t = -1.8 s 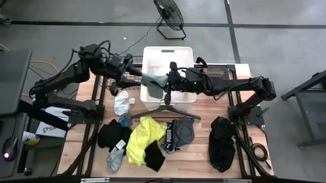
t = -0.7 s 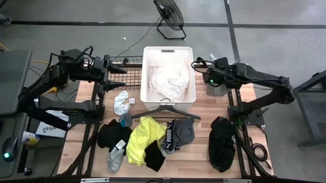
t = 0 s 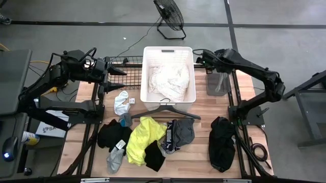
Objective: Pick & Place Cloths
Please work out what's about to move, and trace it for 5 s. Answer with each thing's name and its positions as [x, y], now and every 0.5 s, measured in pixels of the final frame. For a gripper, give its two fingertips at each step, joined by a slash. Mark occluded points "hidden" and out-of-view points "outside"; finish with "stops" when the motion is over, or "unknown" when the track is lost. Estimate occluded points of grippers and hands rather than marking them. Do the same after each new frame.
robot's right gripper: [224, 66]/[224, 66] [223, 70]/[223, 70] [221, 77]/[221, 77] [221, 82]/[221, 82] [219, 85]/[222, 84] [217, 80]/[224, 80] [212, 87]/[219, 87] [209, 105]/[216, 105] [216, 121]/[223, 120] [217, 131]/[224, 130] [216, 135]/[224, 135]

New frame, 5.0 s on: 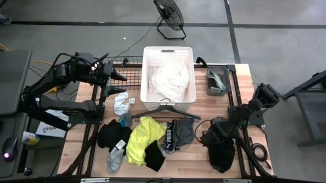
black garment: [222, 144] [222, 144] [219, 142] [209, 139] [194, 129] [178, 109] [165, 94] [155, 89] [151, 89] [150, 89] [148, 91]
robot's left gripper: [127, 80]/[126, 91] [127, 81]/[126, 91] [126, 83]/[125, 92] [126, 83]/[126, 92] [129, 85]/[129, 93] [133, 83]/[131, 92] [142, 83]/[140, 92] [150, 79]/[147, 90] [151, 85]/[145, 95] [151, 86]/[145, 97] [151, 88]/[144, 98]
robot's right gripper: [216, 135]/[224, 135] [214, 137]/[221, 137] [215, 135]/[216, 135] [201, 132]/[202, 132] [196, 127]/[196, 127] [185, 112]/[186, 112] [168, 88]/[169, 87] [161, 86]/[161, 85] [148, 82]/[148, 81] [143, 75]/[143, 75] [144, 74]/[144, 74]

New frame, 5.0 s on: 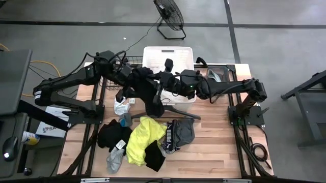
black garment: [148, 91] [144, 92] [146, 84] [146, 84] [146, 84] [145, 84] [142, 81] [127, 67] [122, 65] [119, 65] [118, 69]
robot's left gripper: [151, 88]/[144, 98] [147, 88]/[140, 97] [153, 83]/[148, 93] [155, 83]/[150, 92] [155, 84]/[152, 90] [153, 87]/[153, 87] [147, 82]/[147, 82] [127, 64]/[127, 65] [122, 63]/[122, 63] [118, 61]/[118, 61] [119, 67]/[119, 67]
robot's right gripper: [144, 74]/[144, 74] [146, 78]/[147, 77] [144, 87]/[144, 86] [144, 81]/[144, 81] [143, 81]/[143, 81] [143, 81]/[144, 78] [151, 85]/[154, 74] [156, 90]/[160, 78] [157, 89]/[161, 78] [158, 91]/[162, 80] [159, 91]/[162, 80]

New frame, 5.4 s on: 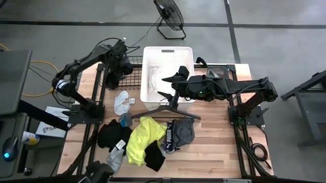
black garment: [118, 73] [121, 77] [122, 79] stops
grey Puma boxer shorts: [178, 135] [178, 135] [178, 135] [178, 135] [178, 135] [178, 135] [178, 135] [178, 135] [178, 135] [179, 140] [181, 145]
robot's left gripper: [120, 72]/[120, 73] [120, 73]/[121, 75] [119, 66]/[124, 72] [119, 64]/[124, 70] [122, 73]/[126, 80] [128, 86]/[129, 94] [132, 91]/[133, 100] stops
robot's right gripper: [159, 92]/[163, 81] [159, 92]/[163, 81] [159, 92]/[163, 81] [164, 102]/[167, 91] [175, 118]/[178, 108] [180, 134]/[183, 124] [181, 140]/[183, 131] [181, 135]/[182, 126] [177, 138]/[176, 129] [180, 144]/[180, 135] [185, 145]/[185, 144]

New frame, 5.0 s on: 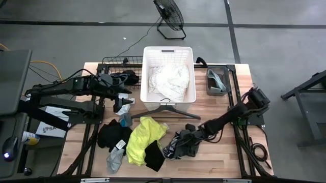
grey Puma boxer shorts: [181, 145] [181, 142] [174, 131] [172, 115] [170, 98] [167, 91] [164, 89] [165, 90] [160, 93] stops
robot's left gripper: [132, 93]/[133, 101] [132, 92]/[134, 101] [136, 93]/[136, 102] [139, 96]/[137, 106] [151, 97]/[149, 107] [158, 92]/[155, 103] [162, 90]/[159, 101] [168, 91]/[165, 102] [168, 94]/[164, 104] [167, 95]/[164, 103] [166, 99]/[166, 100]
robot's right gripper: [185, 145]/[185, 144] [184, 142]/[184, 141] [179, 130]/[179, 129] [177, 116]/[177, 115] [175, 98]/[175, 97] [172, 93]/[172, 92] [170, 91]/[170, 90] [168, 92]/[168, 92] [159, 92]/[159, 91] stops

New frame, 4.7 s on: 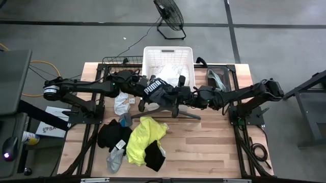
grey Puma boxer shorts: [159, 93] [161, 94] [153, 89] [134, 76] [119, 70] [116, 69] [118, 71] [120, 73] [122, 76] [123, 75] [125, 75]
robot's left gripper: [166, 98]/[165, 101] [166, 100]/[165, 101] [157, 95]/[157, 96] [137, 77]/[137, 78] [120, 69]/[121, 69] [117, 67]/[118, 67] [119, 67]/[119, 68] [122, 73]/[122, 73] [123, 78]/[123, 78] [122, 76]/[126, 79] [120, 72]/[125, 77]
robot's right gripper: [159, 91]/[159, 91] [159, 94]/[160, 89] [165, 99]/[168, 85] [166, 100]/[169, 87] [166, 98]/[170, 86] [166, 99]/[170, 87] [166, 100]/[170, 88] stops

